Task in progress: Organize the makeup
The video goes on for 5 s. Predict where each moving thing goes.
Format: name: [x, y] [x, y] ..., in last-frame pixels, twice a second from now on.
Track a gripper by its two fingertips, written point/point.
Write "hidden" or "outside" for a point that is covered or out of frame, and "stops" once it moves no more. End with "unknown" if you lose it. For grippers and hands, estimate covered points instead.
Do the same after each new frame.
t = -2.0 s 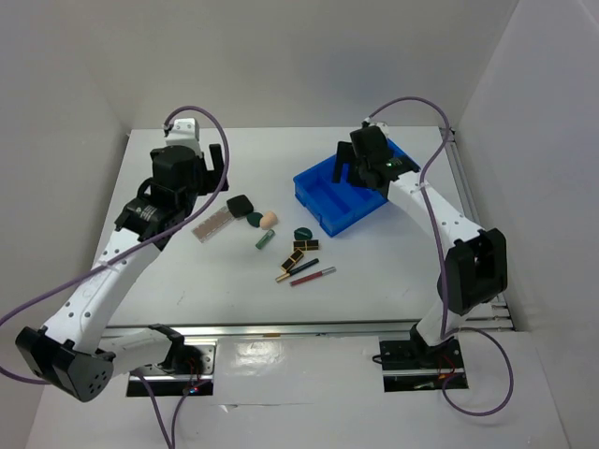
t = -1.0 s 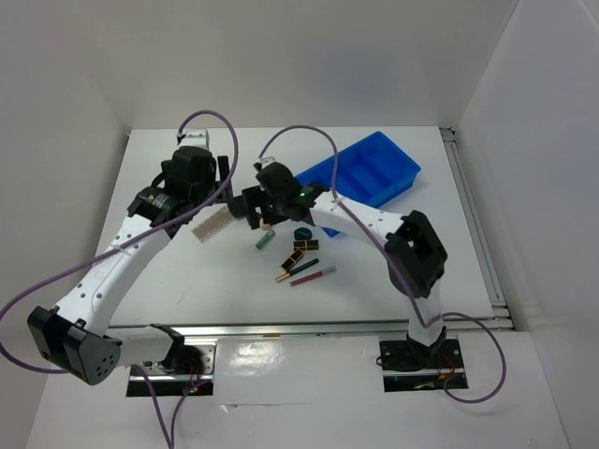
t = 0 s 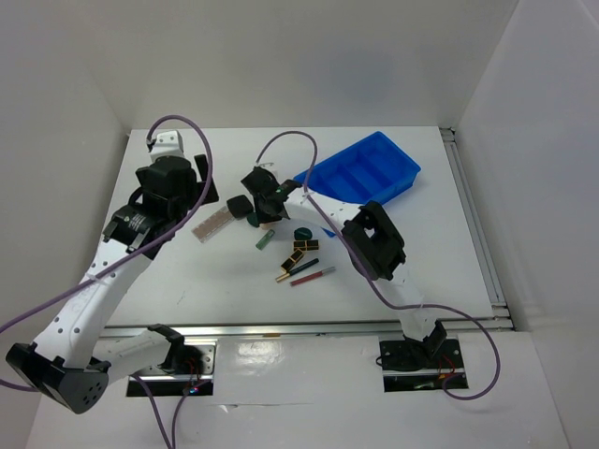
beige makeup sponge: [269, 220] [268, 210] hidden [387, 154] [375, 159] [373, 160] [373, 160] [373, 160] [373, 160] hidden [373, 160]
robot's left gripper: [173, 190]/[209, 183] [173, 191]/[209, 183] [179, 189]/[214, 182] [187, 190]/[222, 186] [188, 191]/[223, 186] [164, 186]/[201, 177] [167, 190]/[204, 180] [176, 192]/[212, 182] stops
robot's right gripper: [264, 219]/[268, 218] [267, 209]/[267, 209] [324, 151]/[324, 151] [389, 148]/[389, 148] [385, 153]/[396, 157] [282, 177]/[303, 175] [251, 228]/[266, 221] [252, 222]/[260, 218] [265, 217]/[265, 217] [328, 144]/[328, 144] [379, 146]/[379, 146]

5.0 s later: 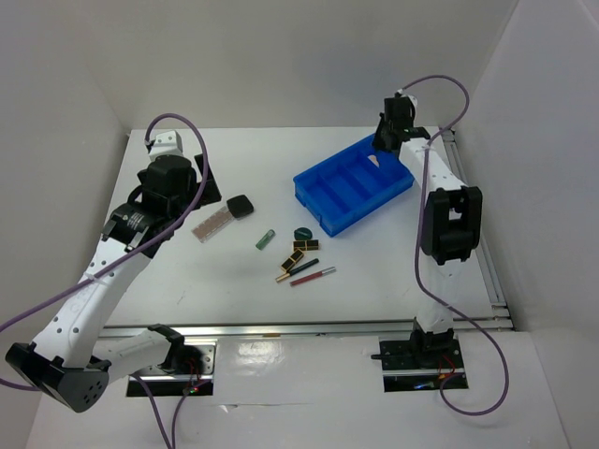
round dark green puff with strap: [303, 234] [303, 234] [303, 234] hidden [302, 235] [272, 220] hidden [376, 158] [383, 159] hidden [385, 160]
robot's left gripper: [178, 193]/[213, 184] [179, 193]/[215, 184] [177, 193]/[212, 185] [178, 194]/[213, 186] [178, 196]/[213, 188] [177, 197]/[213, 188] [177, 197]/[213, 188] [177, 197]/[212, 188] [177, 197]/[212, 189] [176, 198]/[211, 190] [165, 196]/[201, 185]
robot's right gripper: [378, 145]/[378, 145] [375, 147]/[395, 153] [304, 180]/[309, 180] [289, 237]/[303, 231] [299, 233]/[300, 233] [267, 210]/[267, 210] [366, 141]/[366, 141] [379, 151]/[379, 151] [380, 150]/[401, 158] [326, 176]/[351, 176] [254, 247]/[279, 241]

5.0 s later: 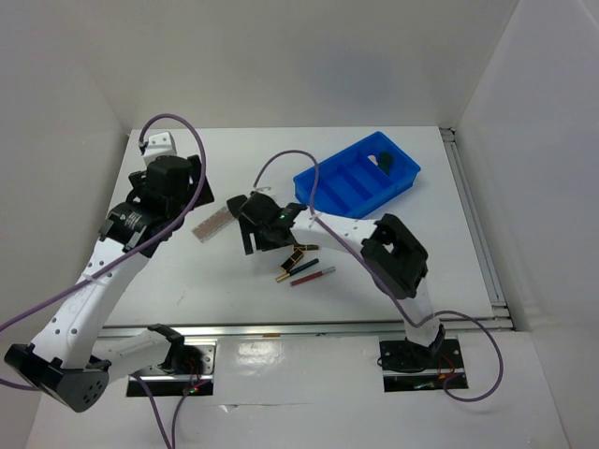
small green tube: hidden [265, 239] [266, 229] [285, 181] hidden hidden [366, 177] stops
black and gold lipstick: [293, 260] [293, 260] [293, 260] [293, 260] [293, 260] [293, 260] [293, 260] [293, 260] [293, 260] [292, 260] [277, 253]
robot's left gripper: [166, 196]/[202, 185] [168, 197]/[204, 187] [168, 199]/[204, 189] [170, 203]/[206, 194] [175, 204]/[210, 195] [177, 205]/[212, 196] [178, 206]/[213, 197] [184, 201]/[218, 194] [193, 205]/[227, 200] stops
robot's right gripper: [252, 248]/[277, 243] [257, 238]/[277, 240] [261, 234]/[266, 234] [295, 160]/[300, 159] [361, 145]/[366, 145] [360, 165]/[378, 167] [332, 173]/[349, 174] [278, 240]/[306, 236] [286, 255]/[310, 255] [284, 259]/[302, 260] [274, 253]/[281, 253]

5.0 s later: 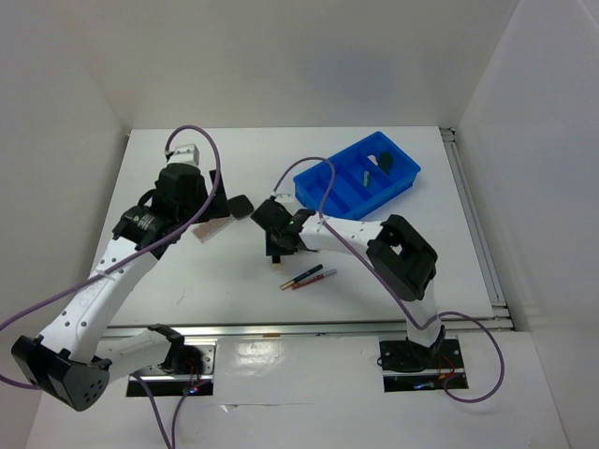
black and gold lipstick: [276, 253] hidden [367, 166] [359, 165] hidden [357, 174] [357, 174] [357, 174] [357, 174] [357, 174] hidden
red lip gloss with silver cap: [314, 279] [315, 281] [315, 282] [315, 282] [315, 282] [315, 282] [315, 281] [312, 278] [311, 274] [313, 249] hidden
dark makeup pen with gold cap: [301, 277] [303, 278] [303, 279] [303, 279] [303, 279] [303, 279] [303, 278] [300, 274] [293, 263] stops
robot's left gripper: [192, 207]/[226, 201] [201, 212]/[234, 210] [255, 262]/[273, 270] [261, 268]/[284, 280] [257, 250]/[281, 262] [245, 236]/[271, 247] [244, 240]/[271, 250] [240, 245]/[267, 255] [239, 245]/[266, 255] [235, 242]/[263, 252] [230, 239]/[260, 248]
robot's right gripper: [272, 252]/[279, 252] [313, 180]/[320, 181] [366, 161]/[372, 163] [360, 156]/[379, 163] [345, 195]/[351, 196] [317, 287]/[331, 291] [314, 276]/[326, 283] [312, 270]/[321, 275] [314, 271]/[316, 272] [317, 240]/[319, 240] [343, 159]/[345, 159]

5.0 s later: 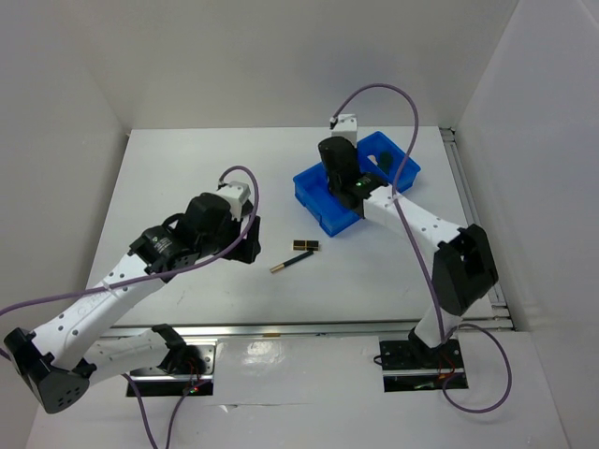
robot's left gripper: [230, 239]/[260, 248] [228, 241]/[258, 249] [229, 241]/[259, 248] [228, 240]/[258, 247] [212, 235]/[245, 237] [201, 236]/[234, 234] [199, 237]/[232, 236] [199, 237]/[233, 236] [200, 238]/[233, 236] [197, 236]/[230, 234] [193, 230]/[227, 226]
robot's right gripper: [343, 159]/[345, 159] [346, 159]/[348, 158] [339, 167]/[341, 166] [334, 175]/[348, 170] [306, 185]/[326, 184] [294, 261]/[323, 260] [289, 253]/[318, 252] [293, 249]/[322, 248] [294, 243]/[319, 243] [269, 225]/[294, 224] [332, 147]/[356, 157]

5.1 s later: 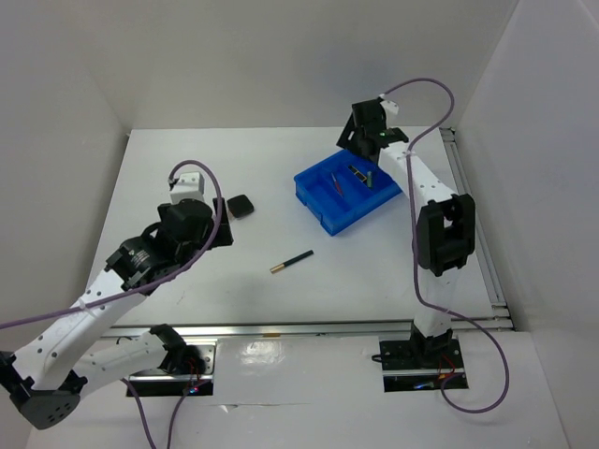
dark makeup pen with gold cap: [292, 261] [292, 261] [292, 261] [292, 261] [292, 261] [292, 261] [285, 256] [271, 221] hidden [343, 165] [349, 183]
robot's left gripper: [194, 228]/[228, 224] [206, 221]/[239, 220] [206, 219]/[239, 218] [193, 221]/[227, 217] [188, 231]/[221, 227] [180, 235]/[214, 231] [179, 237]/[213, 232] [177, 226]/[212, 220] [217, 203]/[250, 203] [229, 200]/[259, 197] [238, 198]/[267, 194]
robot's right gripper: [345, 144]/[367, 155] [360, 159]/[379, 173] [356, 161]/[378, 177] [295, 197]/[312, 200] [282, 250]/[310, 257] [278, 254]/[301, 262] [285, 257]/[288, 258] [267, 231]/[271, 230] [335, 147]/[338, 146] [343, 159]/[346, 158] [345, 181]/[353, 179]

